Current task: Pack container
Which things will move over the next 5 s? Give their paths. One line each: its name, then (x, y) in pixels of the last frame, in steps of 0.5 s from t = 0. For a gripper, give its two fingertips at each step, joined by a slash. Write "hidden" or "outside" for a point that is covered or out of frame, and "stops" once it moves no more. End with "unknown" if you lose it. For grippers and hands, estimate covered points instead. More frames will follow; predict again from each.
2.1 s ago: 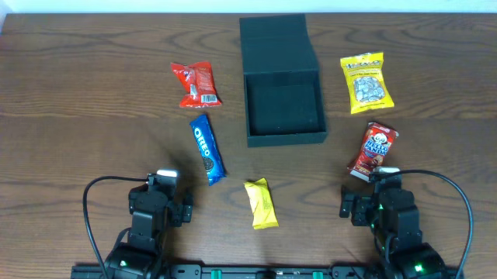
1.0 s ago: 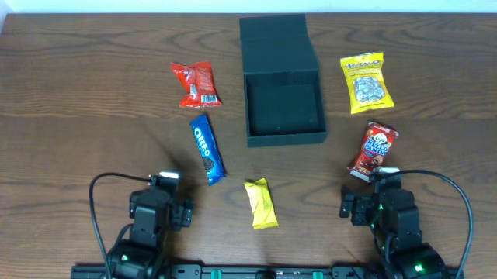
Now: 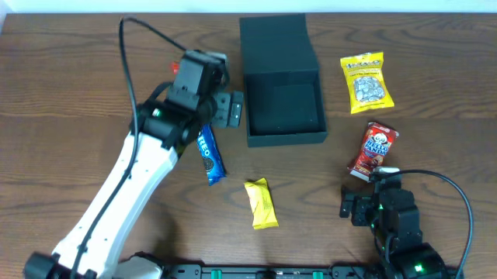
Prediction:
red snack bag: (198, 85) (198, 85) (198, 85) (198, 85) (198, 85) (198, 85) (200, 83) (200, 81) (204, 80) (221, 72) (245, 77)
robot's left gripper: (196, 94)/(236, 102) (173, 64)/(213, 61) (179, 81)/(212, 74) (187, 90)/(215, 84) (187, 90)/(209, 86) (193, 90)/(204, 88) (199, 85)/(201, 84) (198, 85)/(201, 85) (199, 87)/(201, 87) (202, 83)/(203, 83) (262, 82)/(263, 82)

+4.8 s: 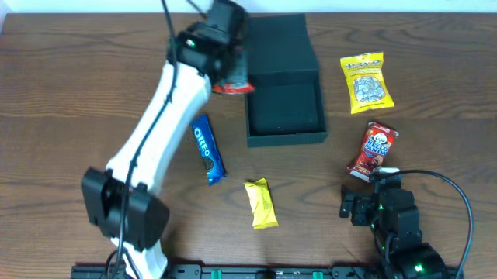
red snack bag: (231, 67) (268, 91) (270, 98) (267, 108) stops
robot's left gripper: (231, 70)/(232, 70) (272, 93)/(273, 93) (264, 99)/(265, 100) (265, 103)/(274, 104) (254, 104)/(284, 106) (271, 109)/(305, 114) (276, 106)/(310, 111) (271, 111)/(303, 115) (267, 107)/(300, 111) (233, 85)/(272, 94) (191, 119)/(231, 127)

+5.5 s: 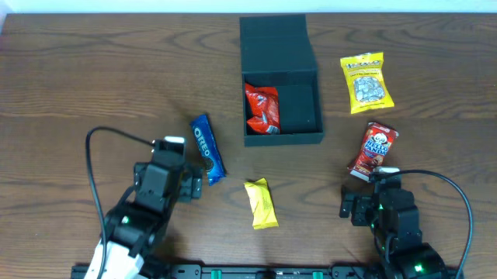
robot's left gripper: (155, 165)/(194, 168) (155, 191)/(191, 195) stops
robot's right gripper: (344, 187)/(383, 189) (344, 187)/(383, 189) (344, 187)/(383, 189) (345, 187)/(384, 189) (361, 183)/(403, 189) (371, 143)/(420, 148) (385, 118)/(433, 128) (375, 101)/(419, 108) (368, 75)/(409, 79) (350, 86)/(385, 85) (350, 89)/(384, 87)

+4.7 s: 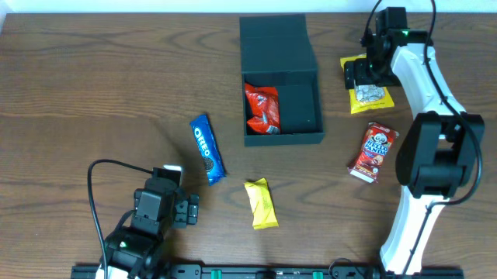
yellow Hacks candy bag: (367, 83) (367, 83) (367, 83) (367, 82) (368, 81) (368, 81) (367, 80) (359, 75) (332, 62) (292, 88) (298, 99)
robot's right gripper: (349, 83)/(384, 81) (349, 91)/(382, 90) (353, 92)/(377, 91) (357, 92)/(372, 91) (362, 91)/(368, 90) (363, 90)/(367, 90) (365, 91)/(365, 91) (363, 79)/(363, 79) (314, 77)/(314, 77) (287, 100)/(287, 100) (296, 110)/(296, 110)

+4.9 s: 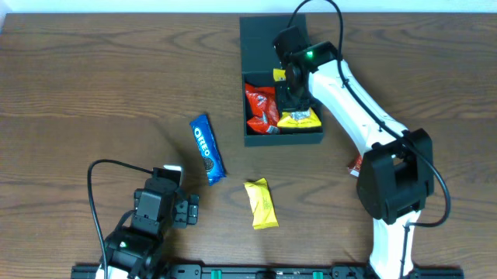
robot's right gripper: (293, 107)/(293, 107) (301, 106)/(301, 106) (284, 108)/(320, 104) (304, 92)/(348, 91) (343, 137)/(382, 155) (372, 146)/(394, 179) (366, 142)/(394, 167) (357, 141)/(386, 163) (354, 144)/(384, 164) (359, 148)/(379, 161) (362, 151)/(376, 160)

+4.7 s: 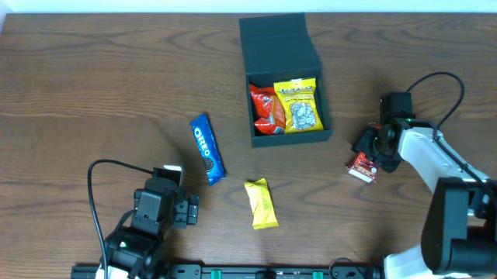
red Hello Panda packet: (373, 152) (373, 152) (373, 151) (374, 151) (376, 147) (374, 132) (340, 117) (306, 101) (287, 99) (283, 103) (283, 105)
robot's right gripper: (360, 149)/(378, 160) (363, 151)/(375, 159) (364, 152)/(374, 158) (365, 152)/(374, 158) (366, 154)/(374, 159) (368, 131)/(377, 135) (318, 100)/(326, 101) (290, 96)/(297, 96) (278, 105)/(285, 105) (277, 107)/(283, 107) (262, 108)/(295, 110)

